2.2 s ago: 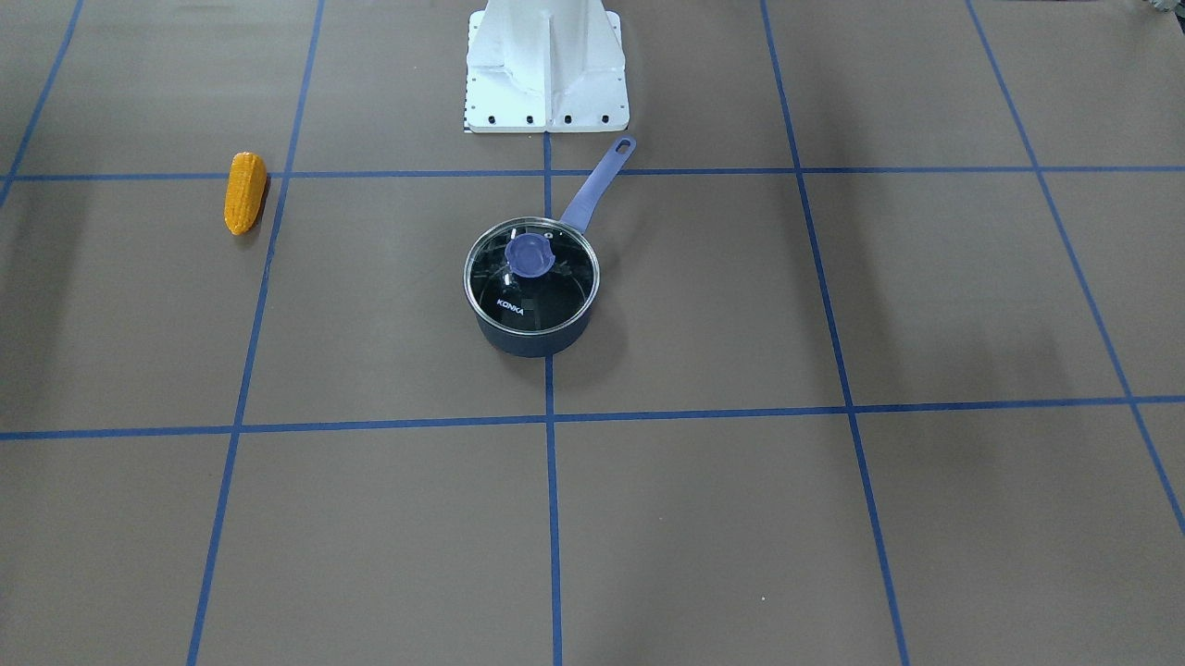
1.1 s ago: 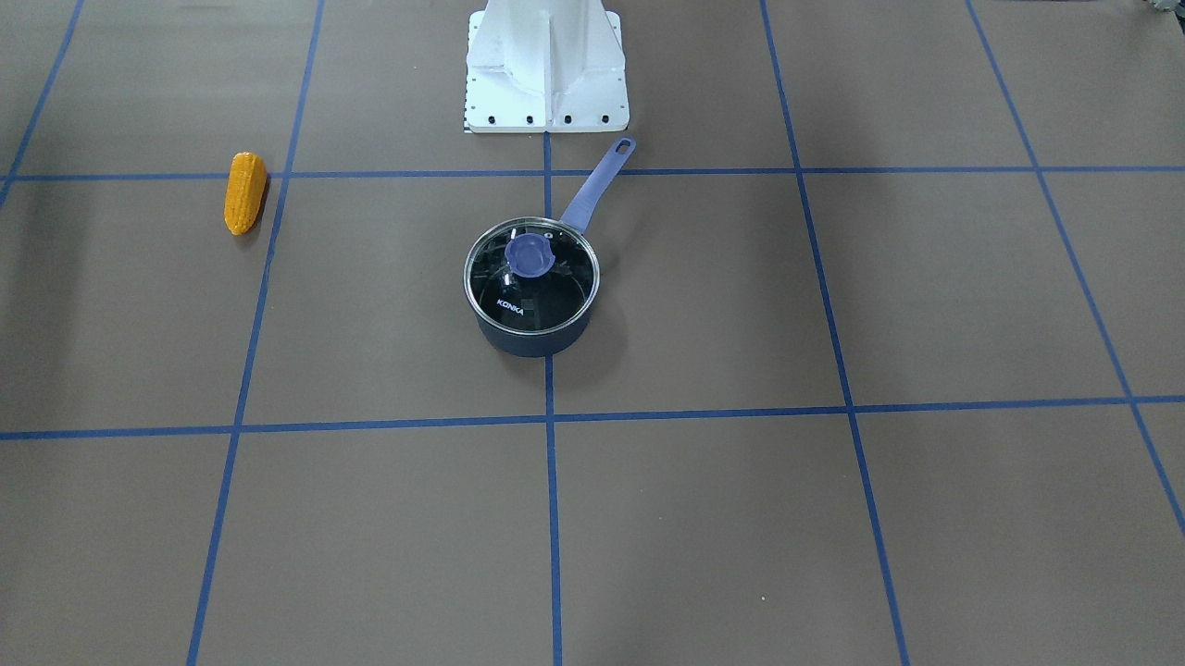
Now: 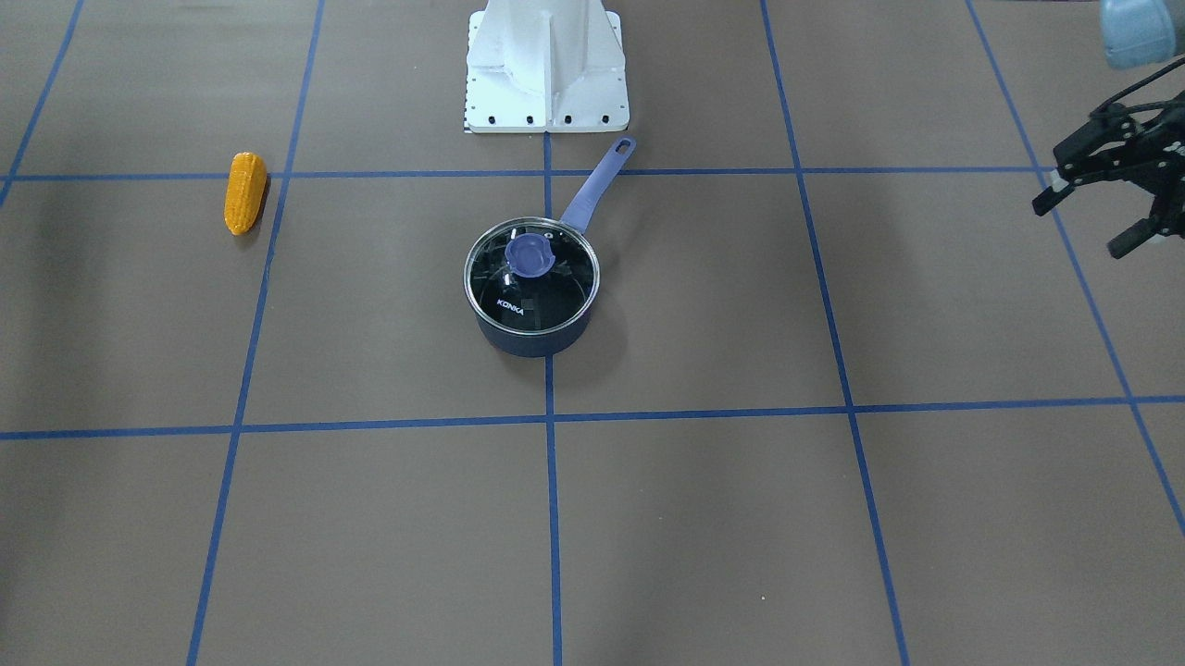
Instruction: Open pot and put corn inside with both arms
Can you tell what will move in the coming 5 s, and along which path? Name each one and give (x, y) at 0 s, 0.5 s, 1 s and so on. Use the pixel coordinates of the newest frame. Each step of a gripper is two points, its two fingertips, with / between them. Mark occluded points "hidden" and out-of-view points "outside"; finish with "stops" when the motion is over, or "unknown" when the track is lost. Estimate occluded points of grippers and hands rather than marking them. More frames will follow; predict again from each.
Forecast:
glass lid with blue knob: (531, 274) (531, 274) (531, 274) (531, 274) (528, 277) (529, 276) (563, 247) (620, 228) (765, 249) (910, 270) (951, 290)
robot's left gripper: (1112, 252)/(1040, 212) (872, 275)/(797, 254) (668, 243)/(595, 237) (561, 251)/(490, 255) (560, 256)/(491, 262) (548, 260)/(502, 263) (561, 226)/(514, 227) (687, 215)/(639, 208) (879, 241)/(831, 225) (970, 258)/(928, 237) (985, 301)/(949, 278)
robot's right gripper: outside outside outside outside outside outside outside outside outside (4, 305)/outside (4, 305)/outside

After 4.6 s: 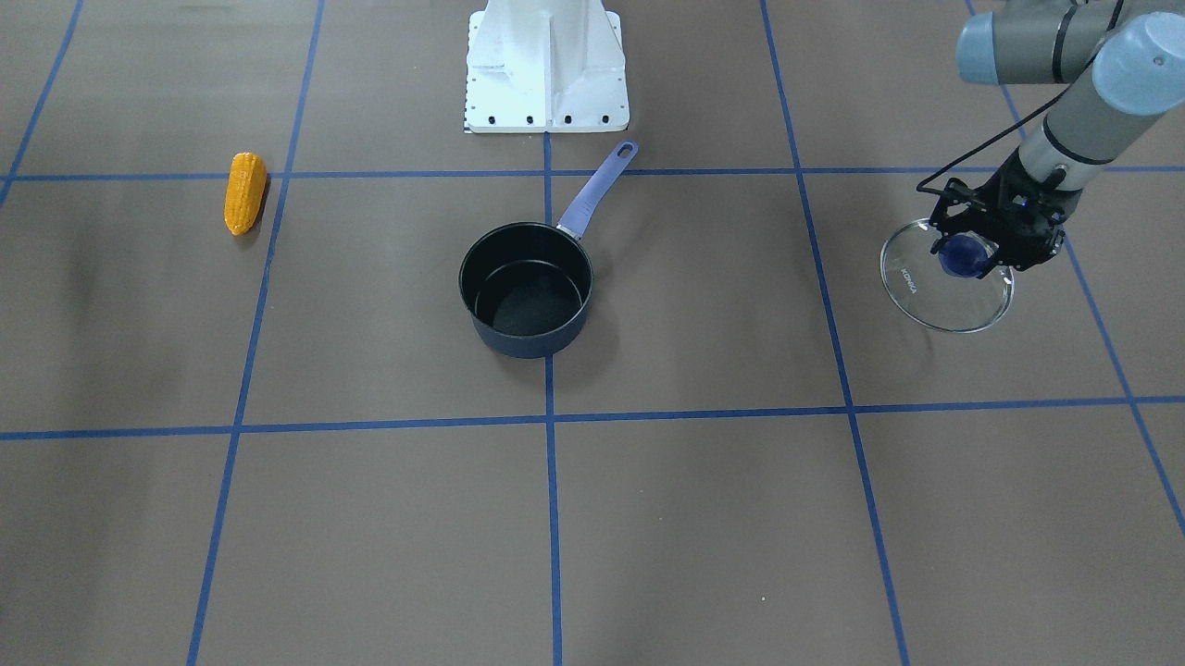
glass lid with blue knob: (946, 276) (953, 295) (957, 307) stops
yellow corn cob: (244, 192) (244, 192) (244, 192) (244, 192) (244, 192) (244, 192) (244, 192) (243, 193) (245, 196) (270, 214) (353, 235)
robot's left gripper: (976, 271)/(936, 249) (987, 305)/(950, 282) (999, 313)/(950, 283) (1152, 311)/(1081, 283) outside outside outside outside outside outside outside
robot's right gripper: (4, 305)/outside (4, 305)/outside (6, 305)/outside (31, 296)/outside (111, 234)/(34, 251) (220, 215)/(152, 221) (280, 197)/(218, 198) (273, 190)/(232, 191) (265, 191)/(240, 192) (284, 202)/(259, 205) (387, 228)/(361, 231)

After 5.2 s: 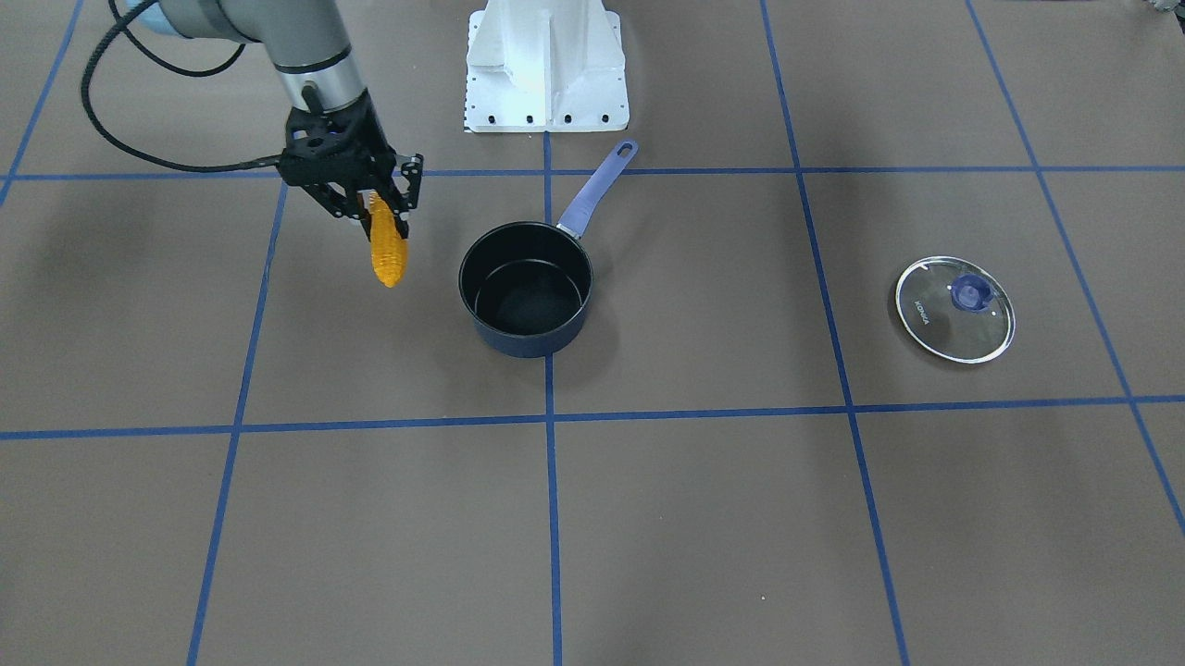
yellow corn cob: (387, 242) (460, 268) (526, 290) stops
robot's right gripper: (432, 238)/(405, 241) (528, 273)/(501, 275) (552, 276)/(491, 280) (448, 335)/(365, 343) (119, 407)/(14, 430) outside outside outside outside outside outside

